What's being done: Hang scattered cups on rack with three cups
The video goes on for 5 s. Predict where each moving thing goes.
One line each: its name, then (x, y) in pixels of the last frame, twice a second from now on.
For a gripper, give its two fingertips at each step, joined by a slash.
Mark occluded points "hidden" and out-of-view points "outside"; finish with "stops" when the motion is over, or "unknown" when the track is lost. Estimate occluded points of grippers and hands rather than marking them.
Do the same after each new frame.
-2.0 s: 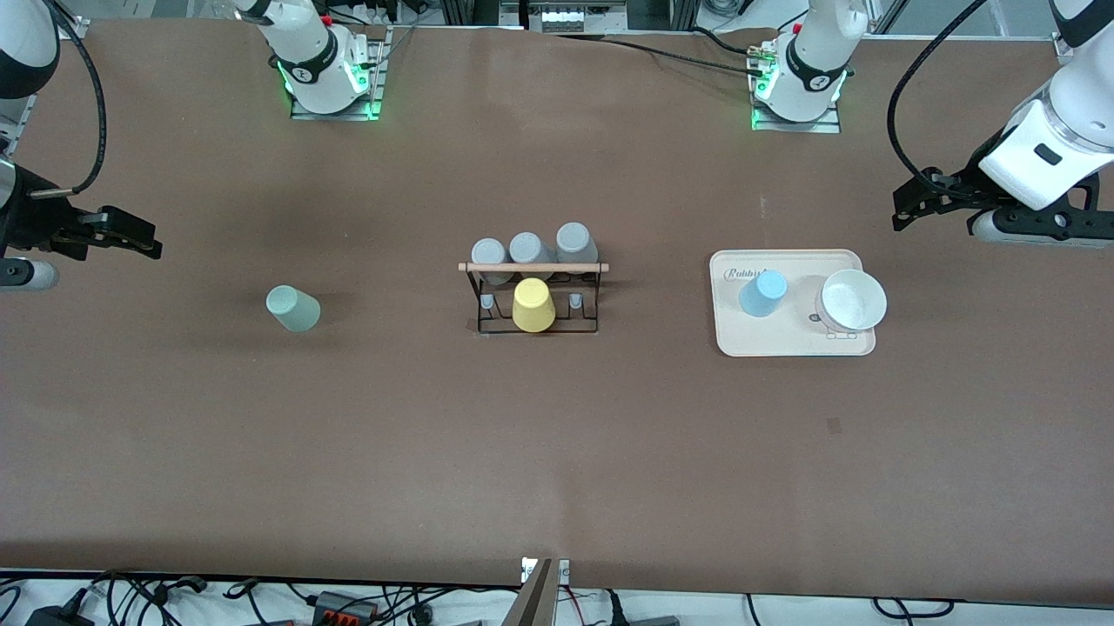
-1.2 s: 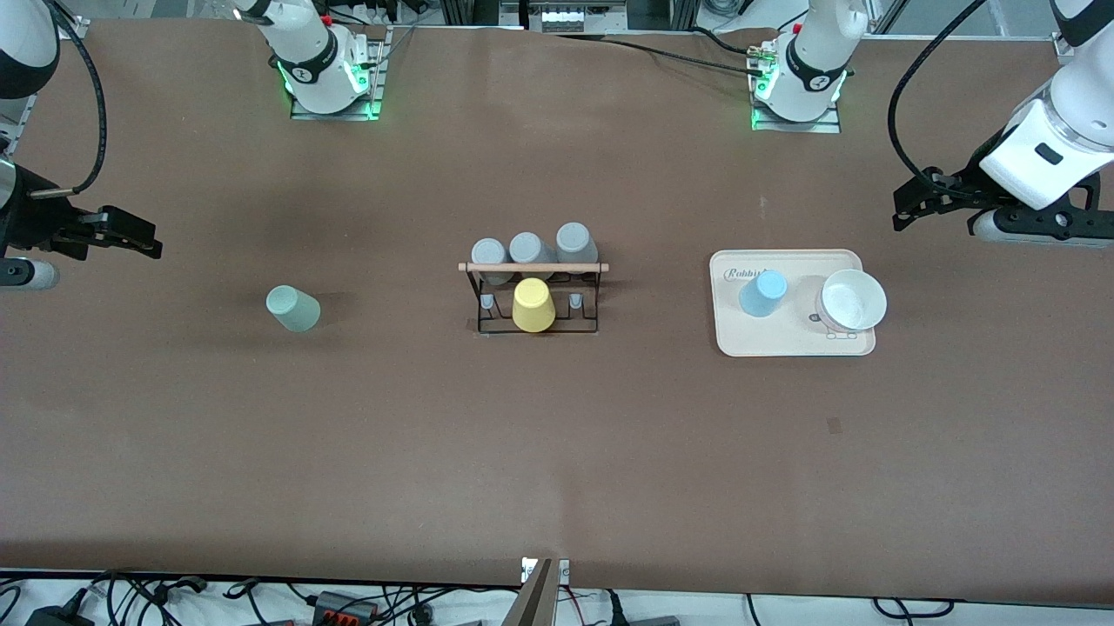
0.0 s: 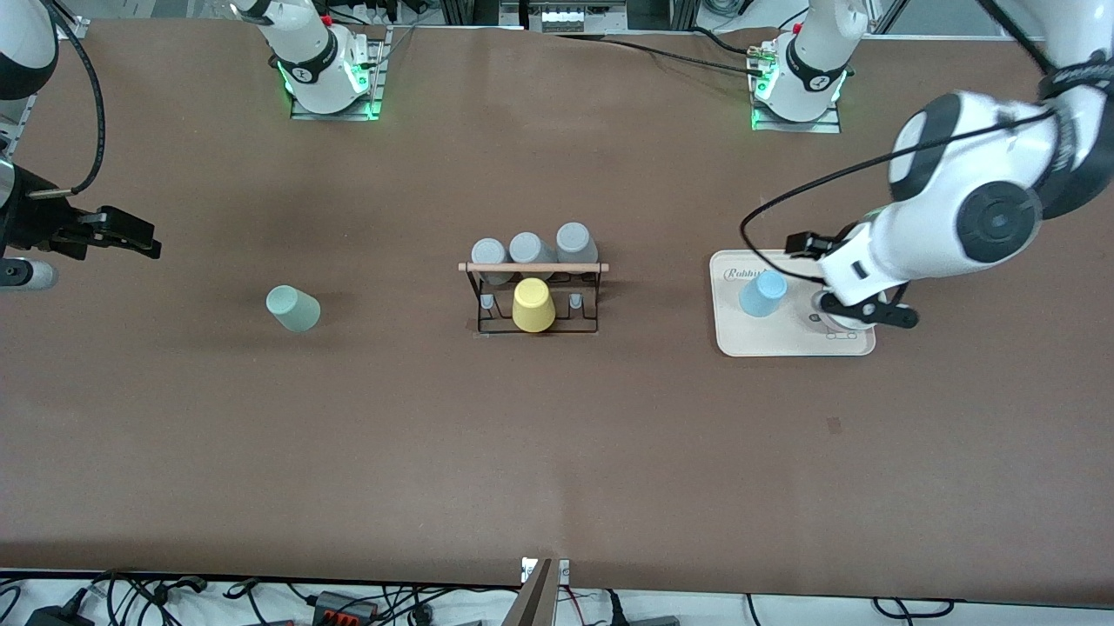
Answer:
light blue cup: (762, 292) (762, 293) (761, 293) (764, 296) (770, 301) (777, 305) (747, 292) (652, 292) (613, 296) (588, 300) (581, 304)
robot's left gripper: (794, 254)/(850, 265) (761, 293)/(810, 304) (750, 286)/(796, 297) (742, 285)/(784, 295) (747, 292)/(779, 300) (764, 295)/(800, 304) (734, 277)/(779, 283) (625, 277)/(667, 275) (564, 281)/(604, 280) (562, 287)/(601, 288) (565, 292)/(603, 293)
robot's right gripper: (87, 253)/(155, 252) (86, 253)/(153, 252) (86, 255)/(153, 256) (76, 259)/(142, 260) (72, 264)/(139, 265) stops

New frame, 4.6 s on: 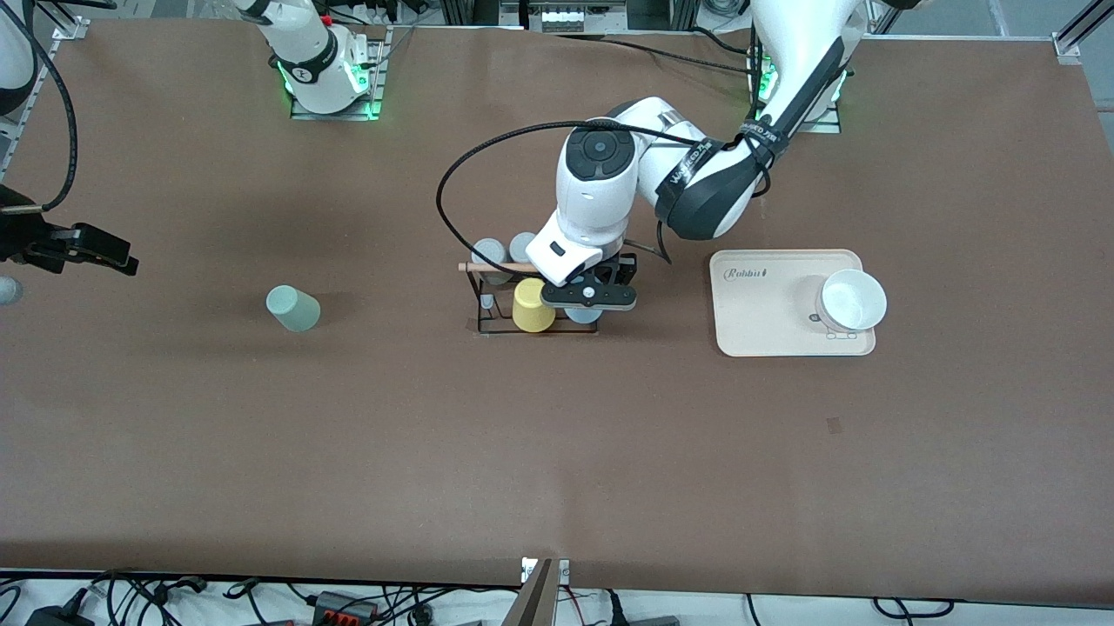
robot's left gripper: (564, 289)/(602, 290) (564, 292)/(601, 294) (556, 299)/(593, 303) (561, 299)/(596, 309) (562, 299)/(595, 311) (556, 298)/(603, 315) (596, 290)/(650, 304) (728, 273)/(795, 283) (843, 286)/(912, 293) (892, 273)/(959, 280) (913, 237)/(983, 243)
robot's right gripper: (64, 266)/(132, 269) (65, 266)/(132, 269) (65, 267)/(132, 269) (66, 266)/(133, 269) (76, 273)/(142, 275) (162, 306)/(219, 305) (211, 310)/(263, 311) (239, 307)/(286, 308) (245, 303)/(291, 305) (253, 301)/(298, 304) (259, 302)/(299, 305)

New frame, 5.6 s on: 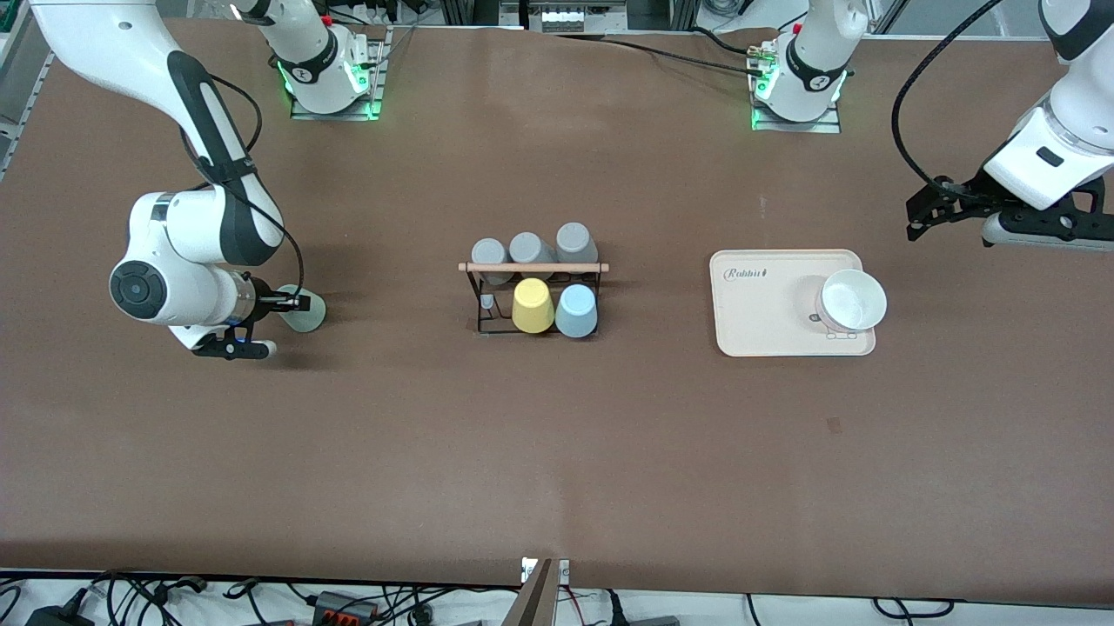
pale green cup: (301, 308) (329, 300) (388, 295) (436, 299) (465, 300) (479, 301) (485, 305) (487, 309) stops
robot's right gripper: (273, 302)/(303, 304) (287, 291)/(322, 289) (363, 281)/(400, 281) (394, 295)/(431, 297) (440, 287)/(476, 291) (449, 286)/(485, 290) (455, 287)/(490, 290) (463, 303)/(497, 307) (461, 304)/(498, 309) (418, 314)/(472, 323) (250, 303)/(305, 318)

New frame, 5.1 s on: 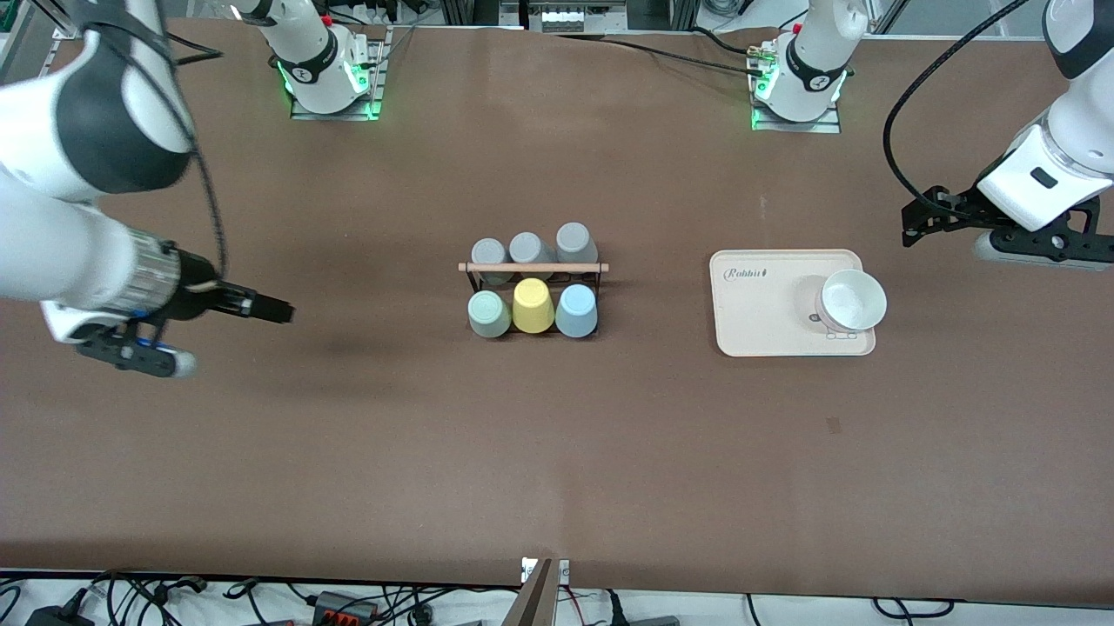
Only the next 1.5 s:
robot's right gripper: (231, 299)/(286, 314) (172, 266)/(232, 277) (161, 269)/(224, 278) (119, 234)/(182, 246)

